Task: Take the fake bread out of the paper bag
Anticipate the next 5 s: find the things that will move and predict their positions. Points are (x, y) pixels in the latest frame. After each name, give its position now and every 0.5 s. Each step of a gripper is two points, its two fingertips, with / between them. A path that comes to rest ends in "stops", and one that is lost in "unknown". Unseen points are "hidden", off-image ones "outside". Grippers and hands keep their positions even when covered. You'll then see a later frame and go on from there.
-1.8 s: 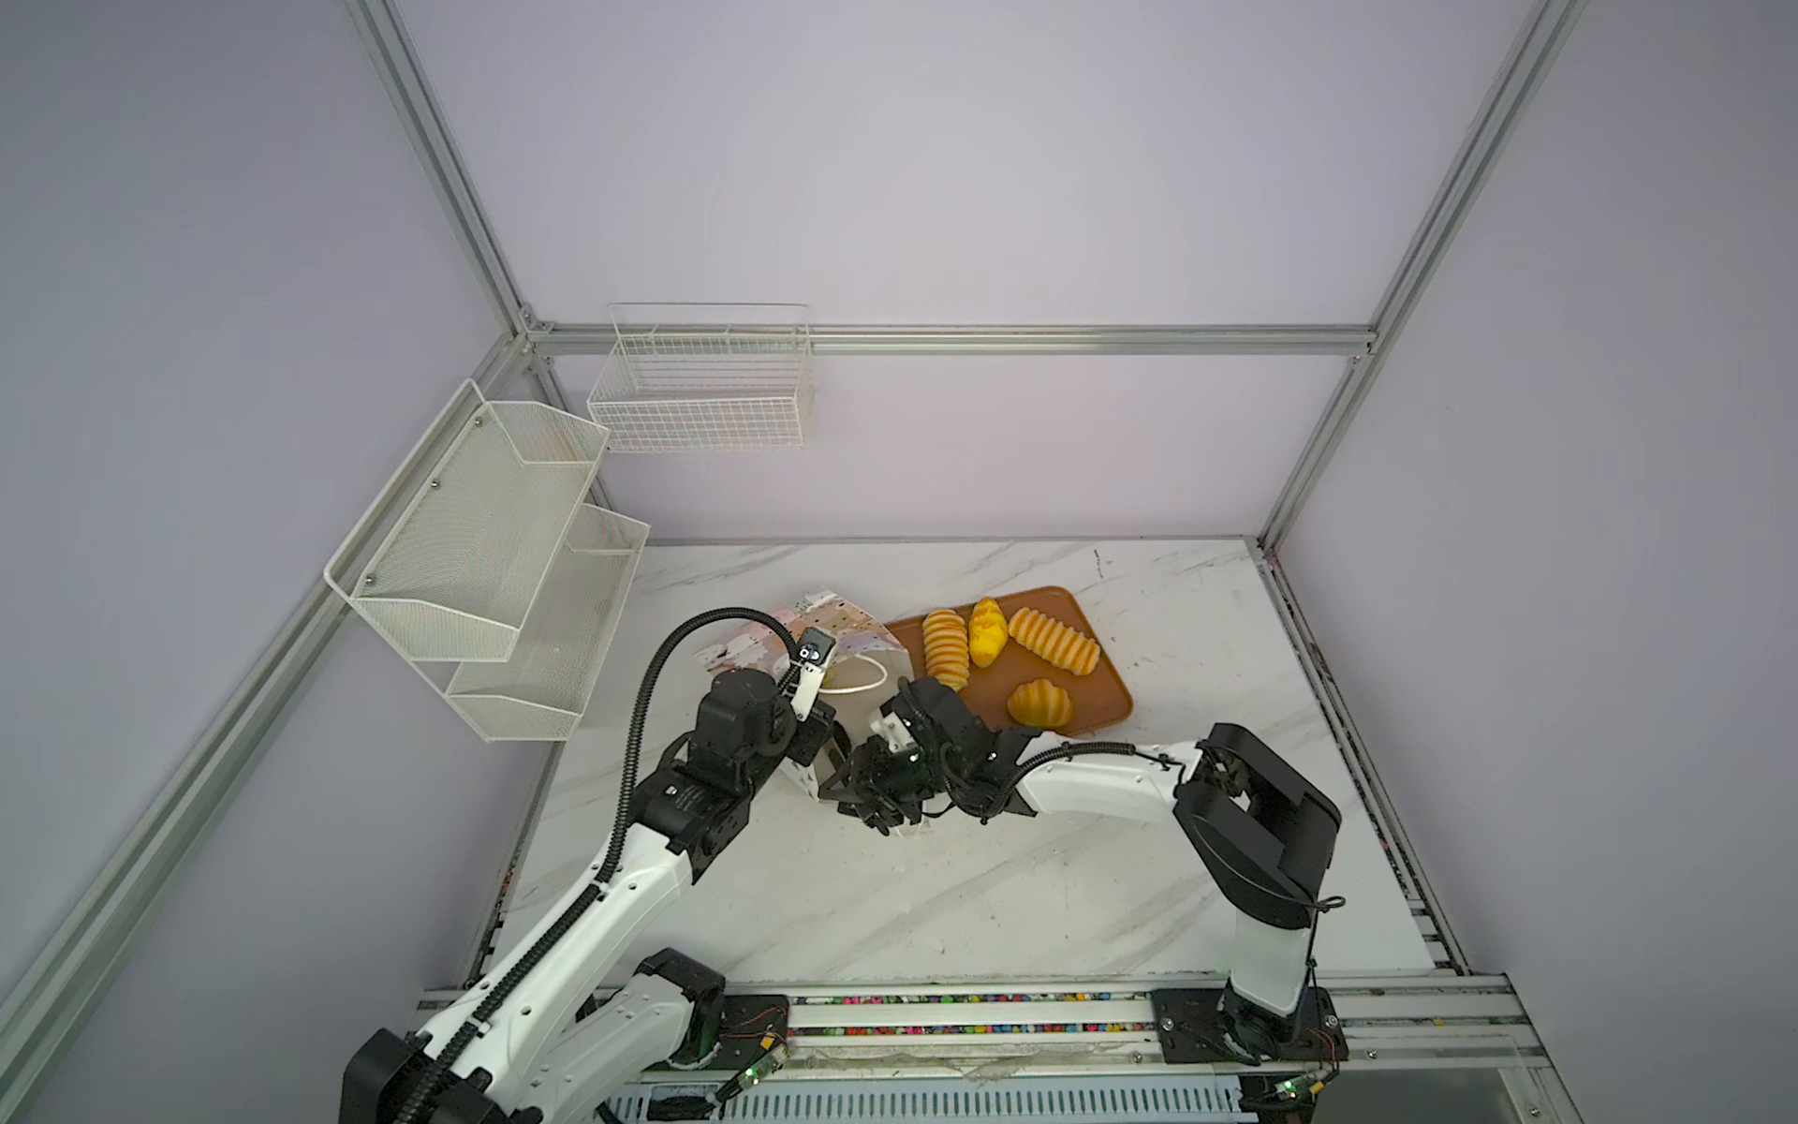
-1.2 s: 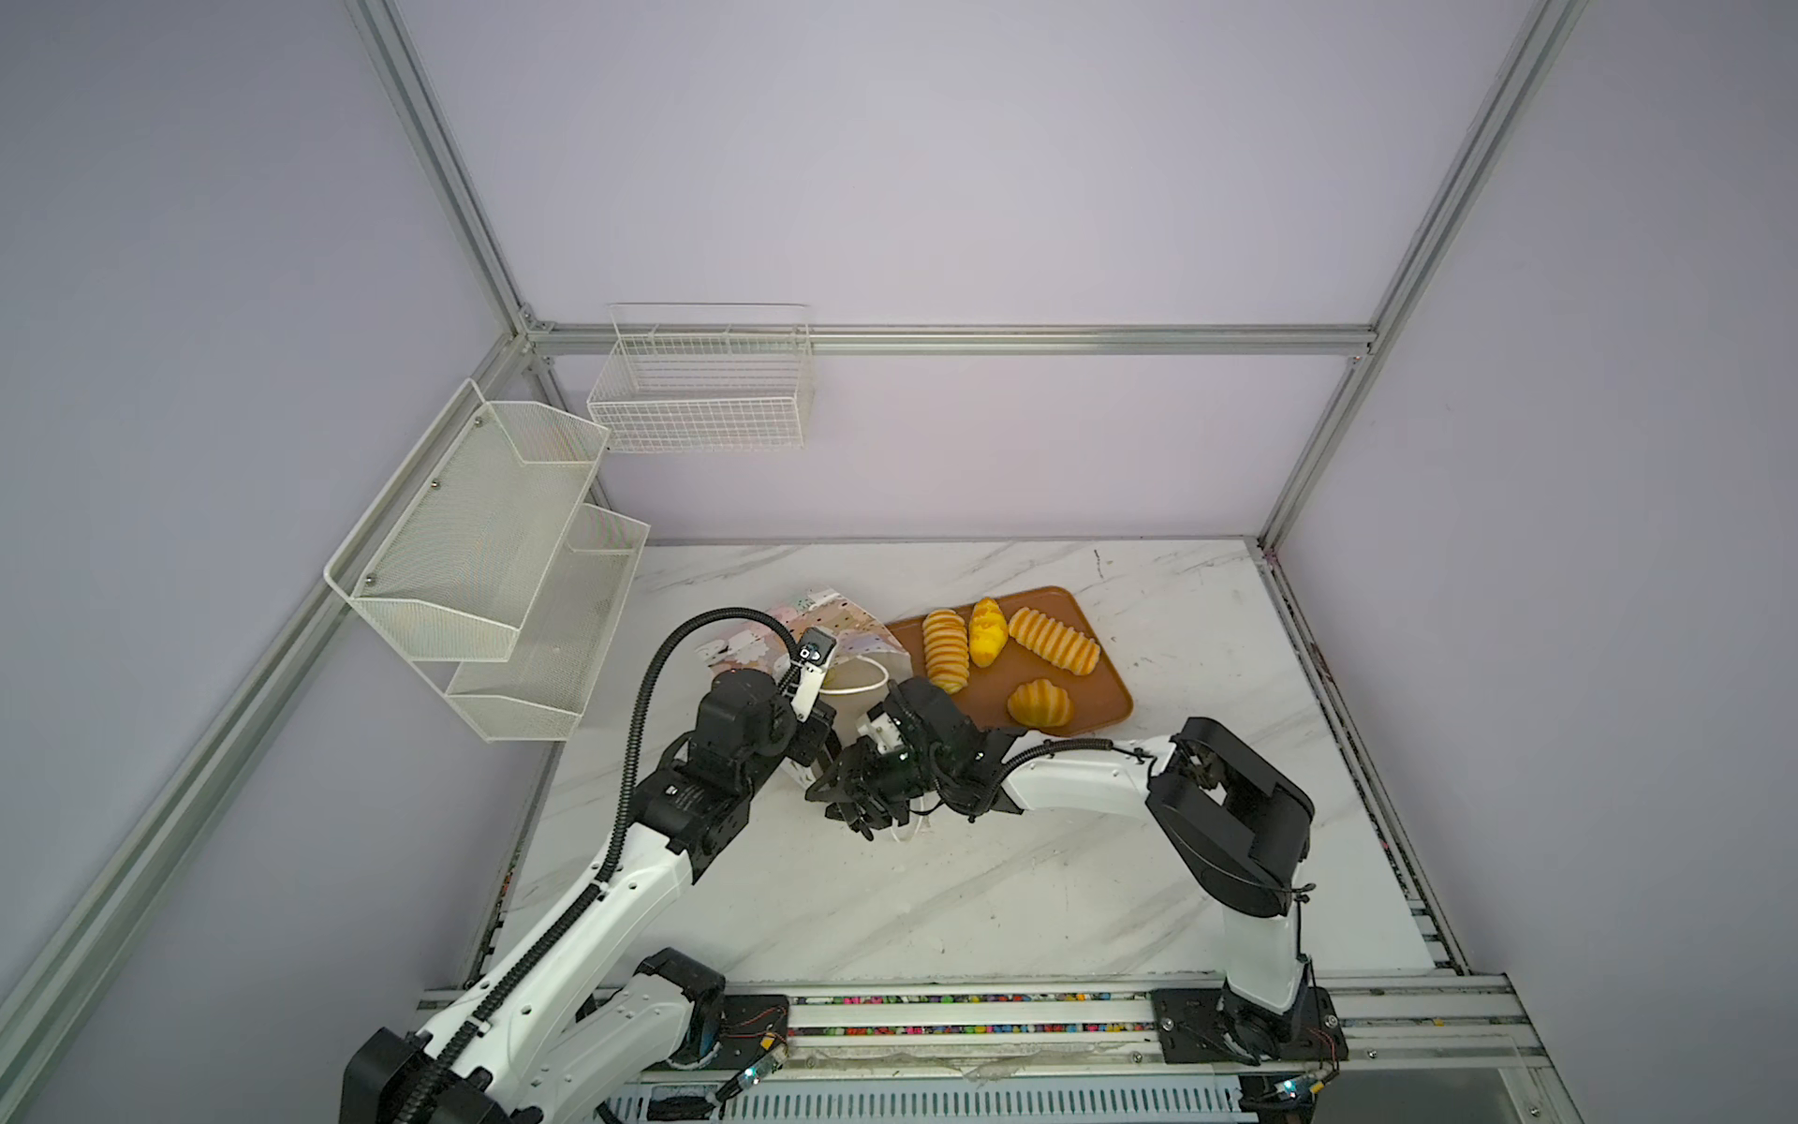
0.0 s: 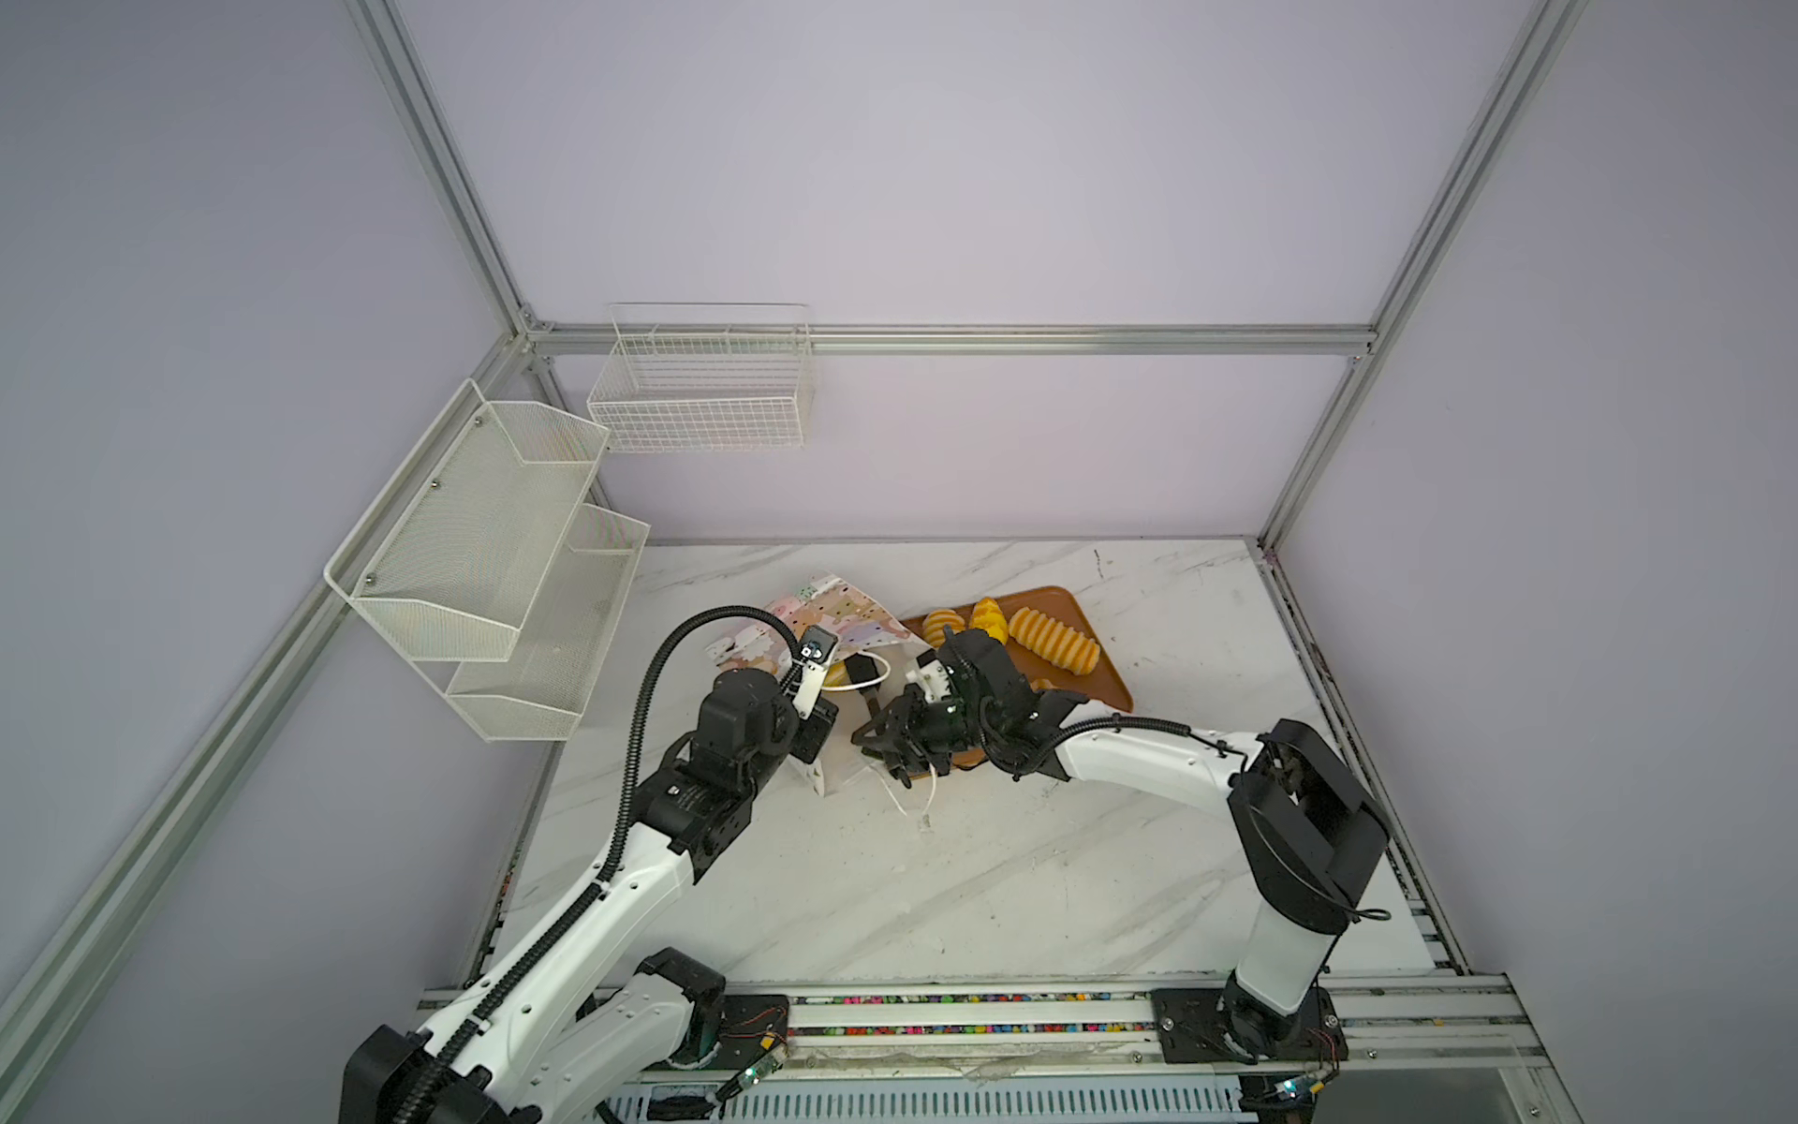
paper bag: (834, 677) (827, 676) (817, 674) (806, 674) (794, 676) (781, 677) (777, 679) stops
ring-shaped bread: (840, 669) (843, 669) (844, 665) (846, 657) (876, 634) (926, 569) (924, 564) (904, 584) (889, 608) (880, 628) (895, 638)
black tongs: (882, 722) (903, 719) (921, 715) (928, 711) (951, 695) (995, 640) (982, 627) (950, 635) (925, 661) (906, 685) (912, 700)
robot's left gripper: (816, 675)/(819, 676) (809, 677)/(811, 678) (790, 673)/(793, 674) (775, 651)/(778, 652) (764, 638)/(767, 639) (744, 641)/(747, 641) (730, 640)/(733, 640) (720, 647)/(722, 647) stops
robot's right gripper: (852, 741)/(862, 751) (877, 746)/(889, 753) (899, 747)/(912, 750) (910, 747)/(924, 750) (927, 739)/(941, 742) (981, 669)/(995, 674) (981, 661)/(996, 663) (930, 675)/(946, 672) (936, 683)/(950, 674) (951, 707)/(961, 695) (967, 698)/(976, 686)

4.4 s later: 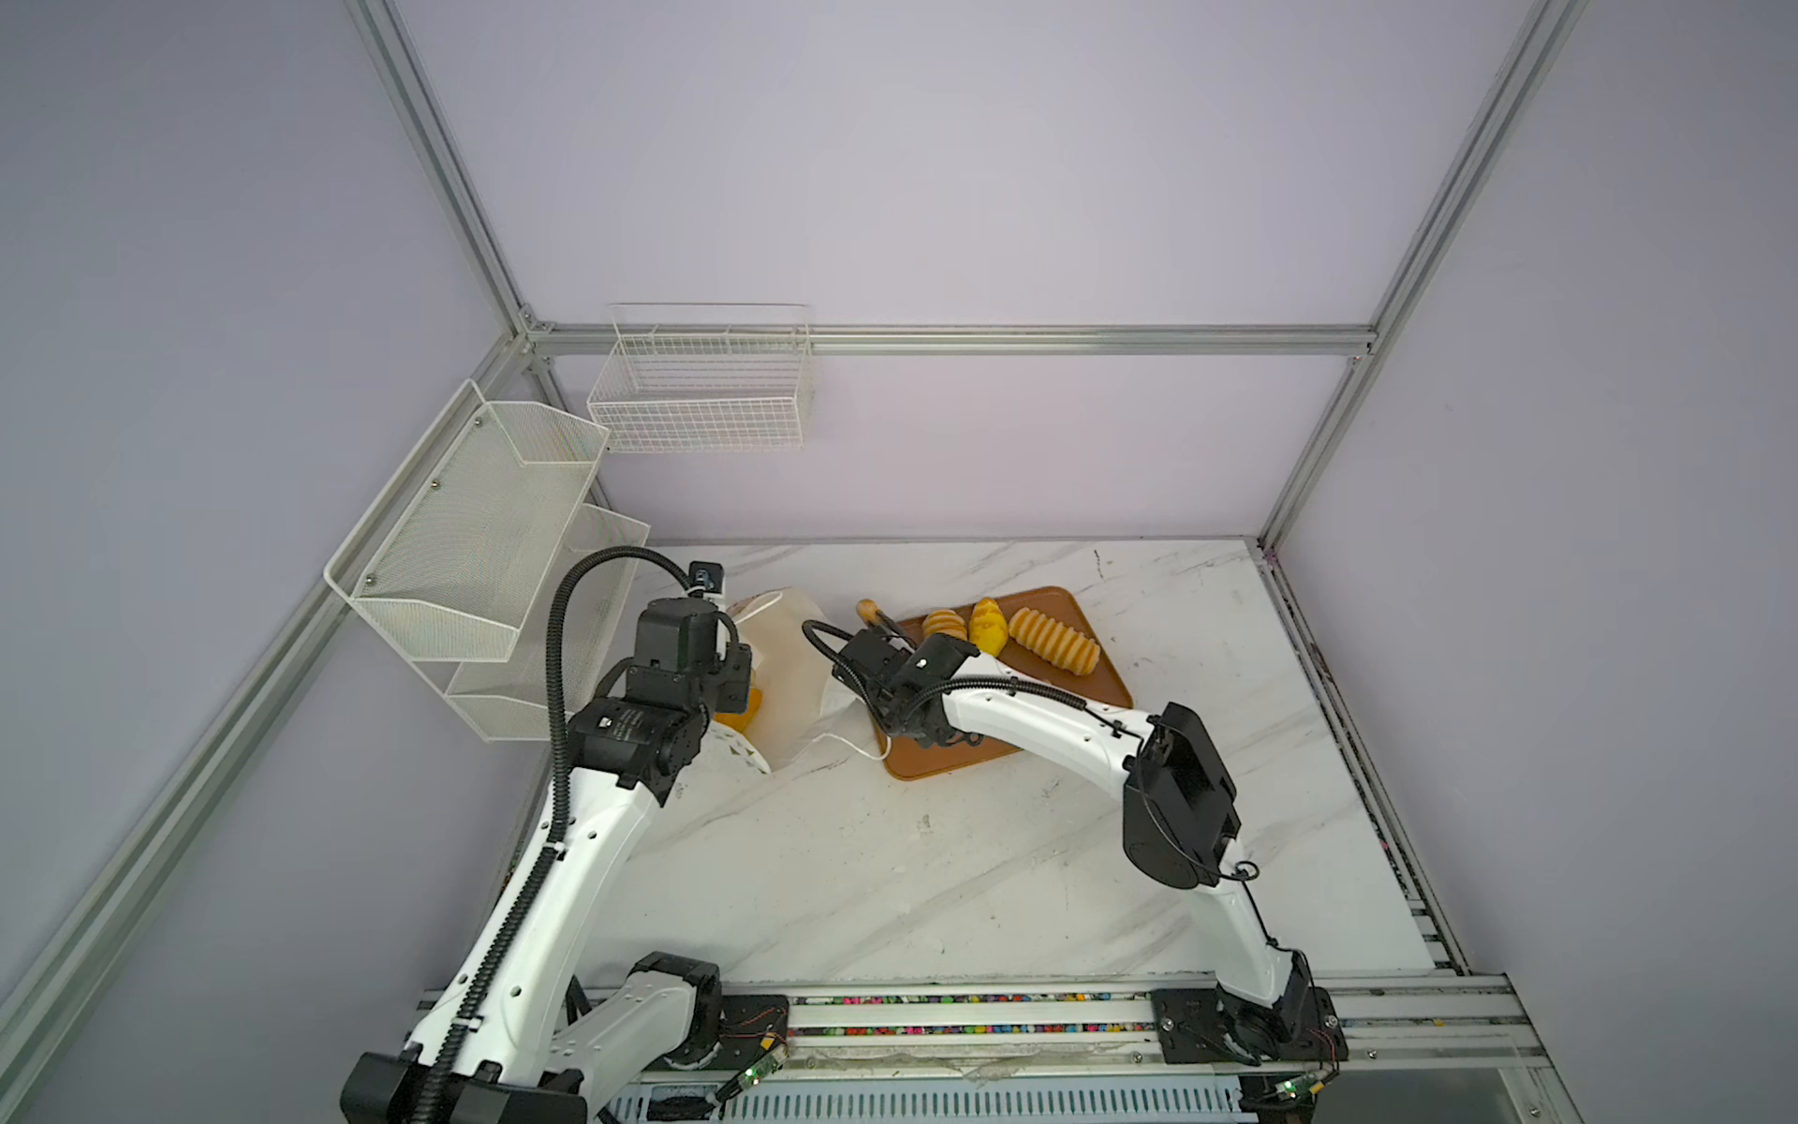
ring-shaped bread: (877, 627) (896, 632) (891, 660) stops
flat oval bread: (739, 705) (736, 705) (733, 708) (730, 711) (730, 711) (732, 711) (745, 706) (766, 698) (779, 689) (785, 687) hidden
black tongs: (905, 683) (913, 694) (910, 725) (916, 739) (916, 736) (921, 722) (927, 716) (932, 719) (878, 749) (836, 769) (826, 761)
robot's left gripper: (711, 650)/(714, 651) (708, 651)/(712, 651) (704, 651)/(708, 651) (705, 654)/(708, 654) (704, 654)/(707, 655) (704, 654)/(708, 654) (729, 652)/(732, 653) (752, 642)/(755, 643) (765, 649)/(768, 650) (770, 675)/(772, 676) (775, 677)/(778, 678)
robot's right gripper: (944, 700)/(955, 689) (966, 699)/(975, 687) (957, 738)/(965, 725) (942, 767)/(952, 753) (938, 774)/(953, 754) (933, 757)/(953, 736) (957, 724)/(971, 715) (943, 737)/(960, 731) (867, 801)/(884, 794) (816, 818)/(832, 812) (810, 784)/(832, 786)

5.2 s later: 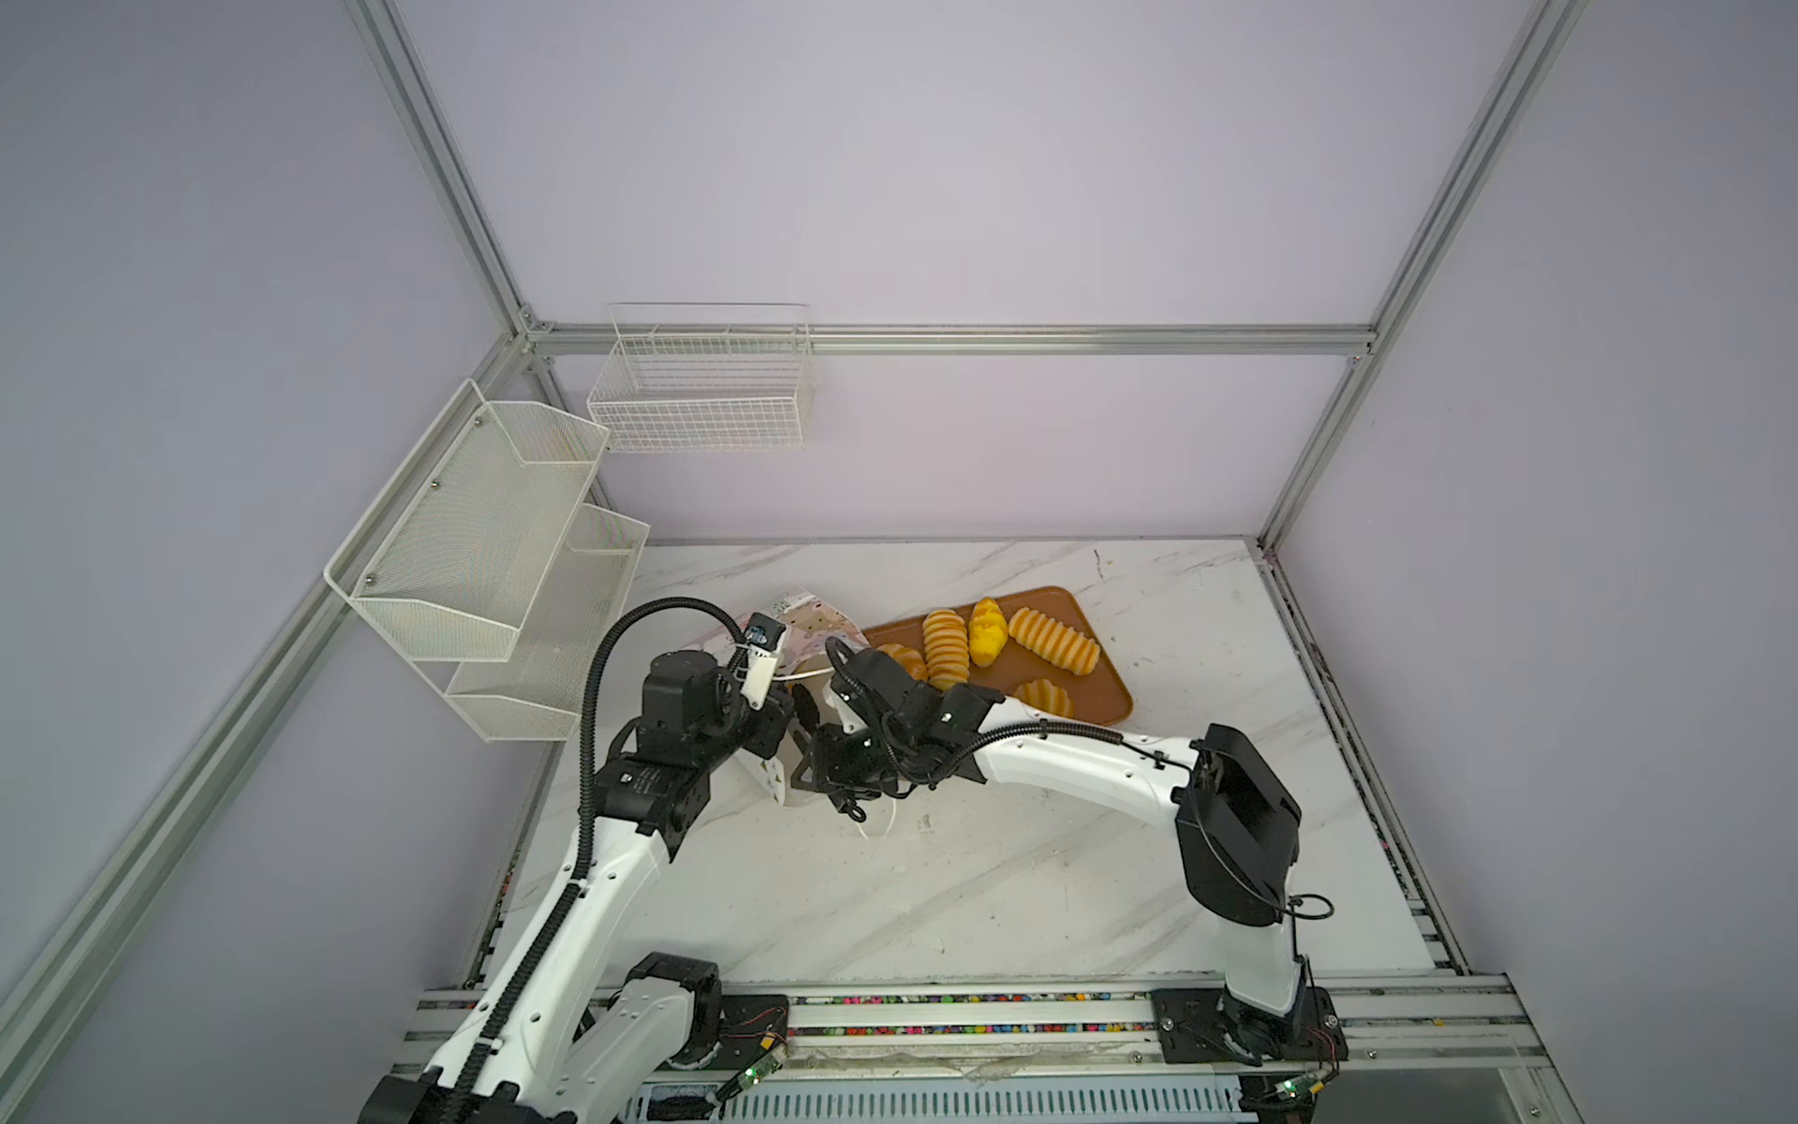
robot's right gripper: (793, 783)/(818, 787) (783, 787)/(809, 797) (781, 775)/(806, 787) (802, 777)/(828, 790) (793, 770)/(816, 784) (788, 754)/(806, 769) (790, 764)/(810, 781) (779, 761)/(800, 779) (778, 766)/(791, 777) (797, 759)/(809, 768) (826, 760)/(839, 768)

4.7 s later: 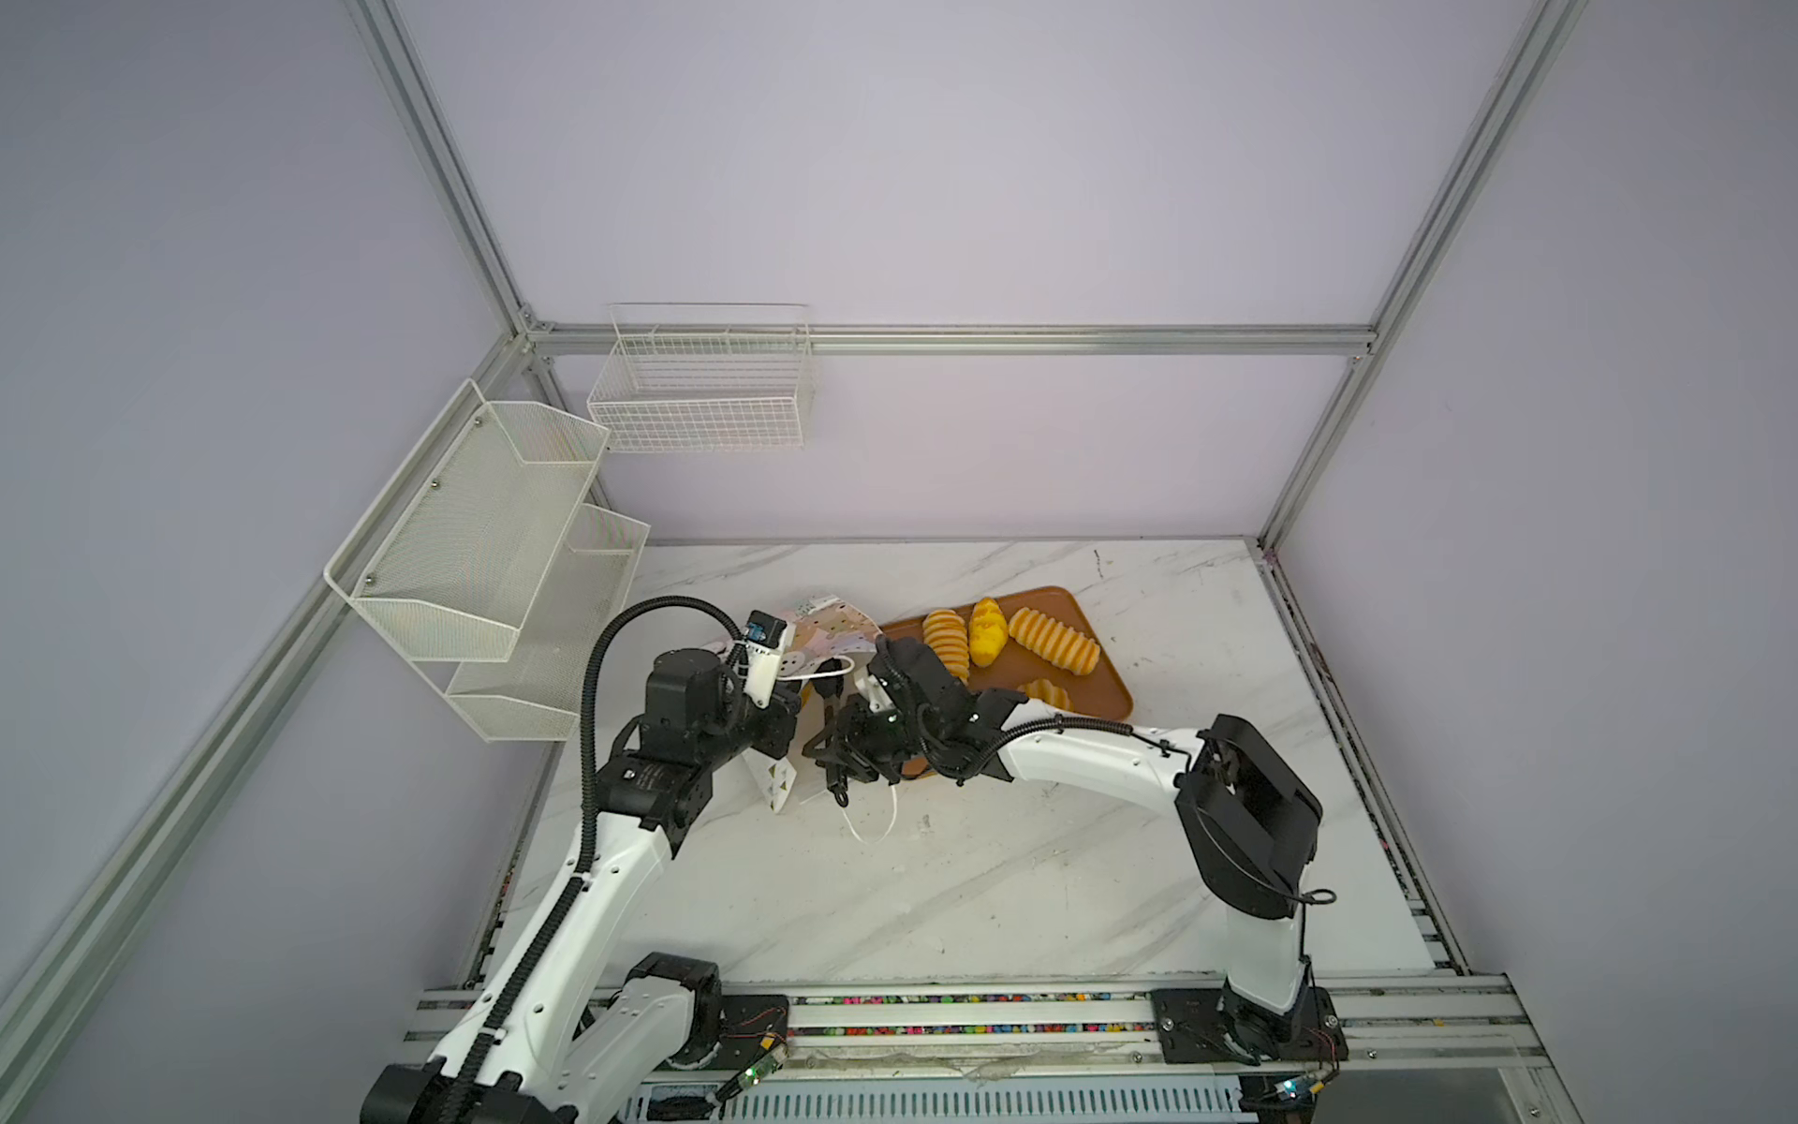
flat oval bread: (812, 686) (826, 686) (820, 681) (818, 669) (916, 576) (952, 660) (963, 668) (974, 676) (984, 683) stops
black tongs: (834, 731) (862, 728) (864, 723) (868, 717) (958, 641) (992, 717) (999, 720) (1006, 723) (1015, 719) (1020, 700) (998, 706)
robot's left gripper: (797, 682)/(799, 683) (787, 679)/(790, 680) (778, 672)/(781, 673) (768, 663)/(771, 663) stops
robot's right gripper: (806, 751)/(817, 760) (838, 761)/(851, 769) (840, 763)/(853, 769) (846, 757)/(859, 762) (928, 680)/(938, 688) (966, 750)/(978, 757) (982, 765)/(994, 771) (979, 769)/(991, 775) (992, 750)/(1013, 757) (1006, 727)/(1028, 733) (979, 742)/(993, 744)

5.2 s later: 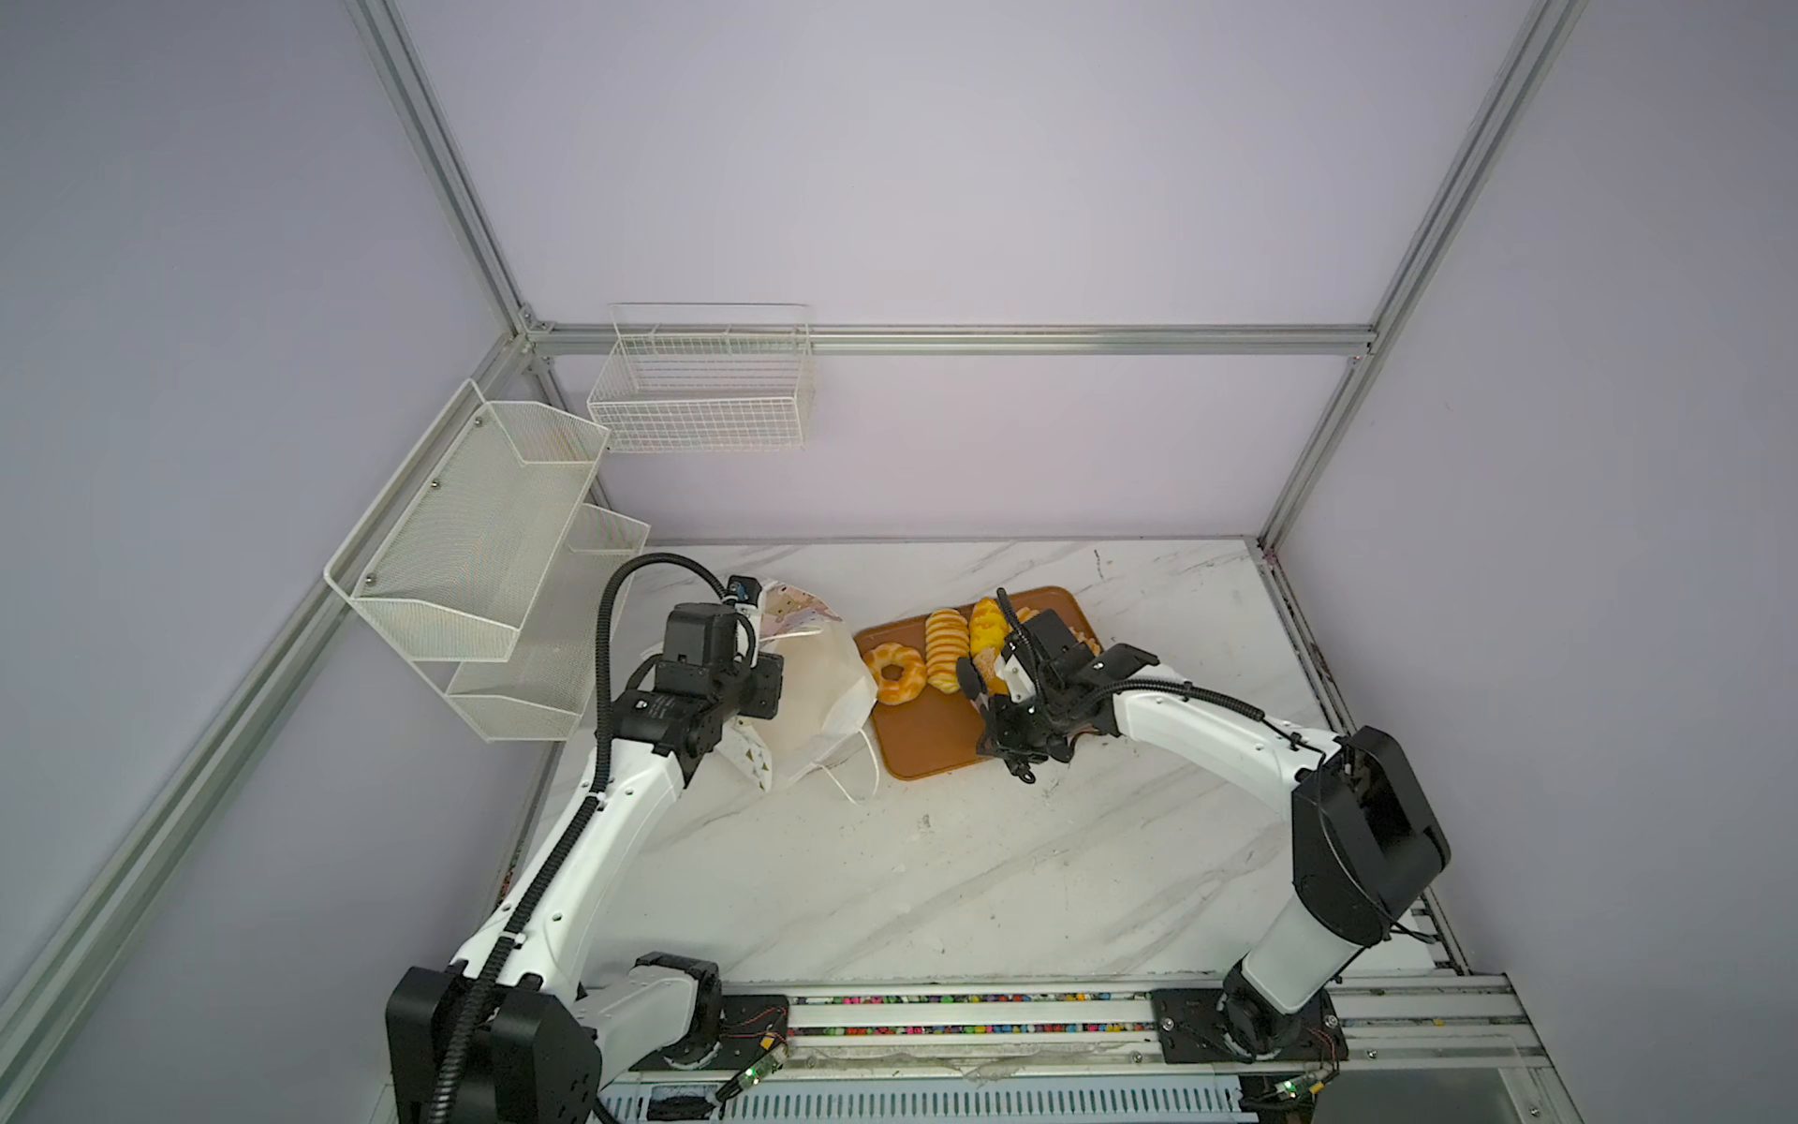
black tongs: (992, 717) (1010, 706) (1028, 694) (1031, 689) (1010, 701) (1004, 710) (1002, 714) (1000, 707) (995, 696) (958, 728) (887, 741)
robot's right gripper: (978, 750)/(992, 752) (1005, 739)/(1020, 742) (1023, 747)/(1041, 751) (1012, 719)/(1034, 721) (989, 734)/(1018, 735) (988, 748)/(1020, 749) (993, 753)/(1014, 753) (986, 741)/(1017, 744) (968, 721)/(992, 723) (935, 769)/(956, 769) (831, 804)/(845, 806)

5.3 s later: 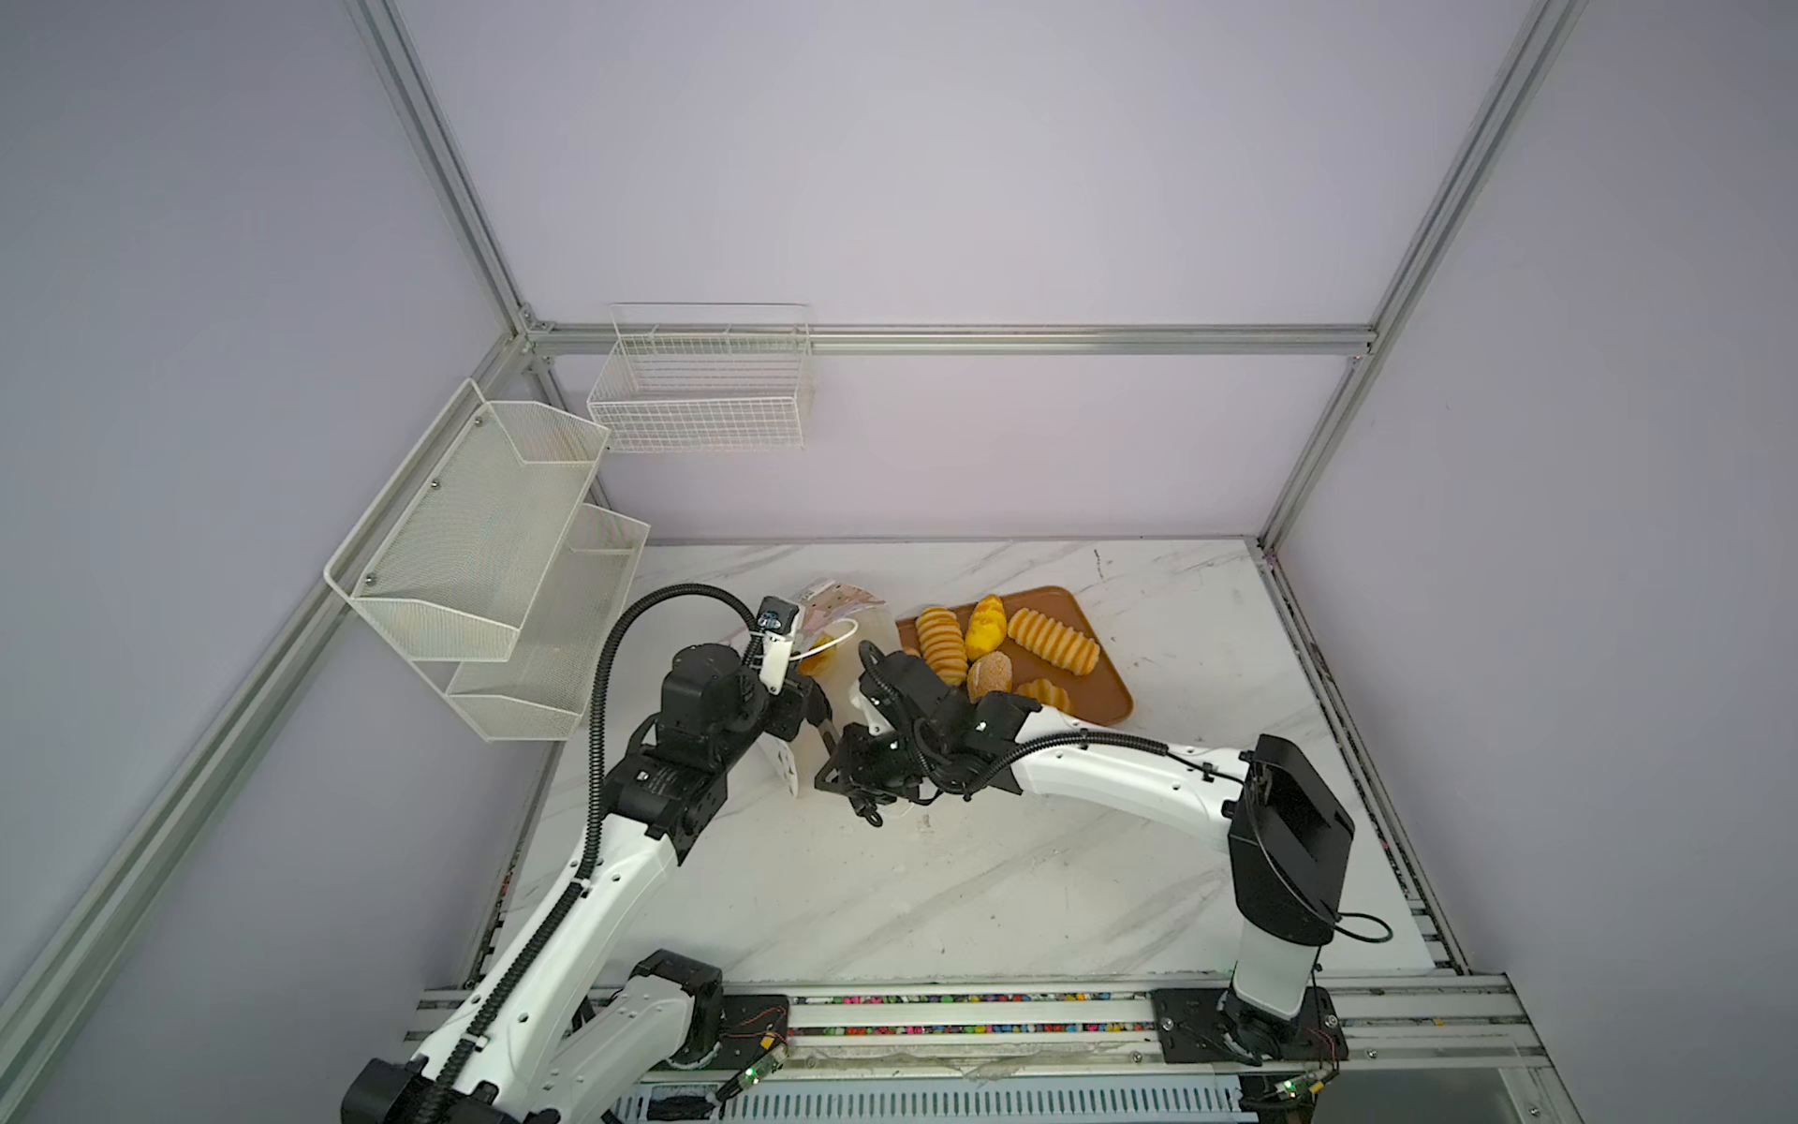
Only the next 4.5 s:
paper bag: (832, 686) (843, 688) (846, 688) (848, 685) (844, 683) (841, 681) (833, 675) (822, 669) (807, 668) (781, 658)
orange bread piece: (812, 660) (837, 666) (840, 669) hidden hidden hidden hidden hidden (829, 664) (834, 629)
black tongs: (840, 750) (837, 739) (836, 732) (835, 725) (837, 717) (839, 708) (845, 703) (852, 701) (866, 714) (868, 711)
robot's left gripper: (795, 655)/(798, 656) (817, 666)/(820, 667) (823, 668)/(826, 670) (826, 669)/(828, 671) (831, 672)/(833, 673) (836, 679)/(839, 681) (830, 677)/(832, 678) (819, 674)/(821, 675) (807, 676)/(809, 677) (794, 639)/(797, 640)
robot's right gripper: (816, 784)/(831, 788) (814, 763)/(830, 770) (806, 761)/(828, 772) (801, 744)/(827, 757) (798, 720)/(825, 735) (797, 733)/(818, 745) (815, 731)/(827, 737) (831, 722)/(845, 728) (842, 743)/(856, 747) (845, 742)/(859, 746)

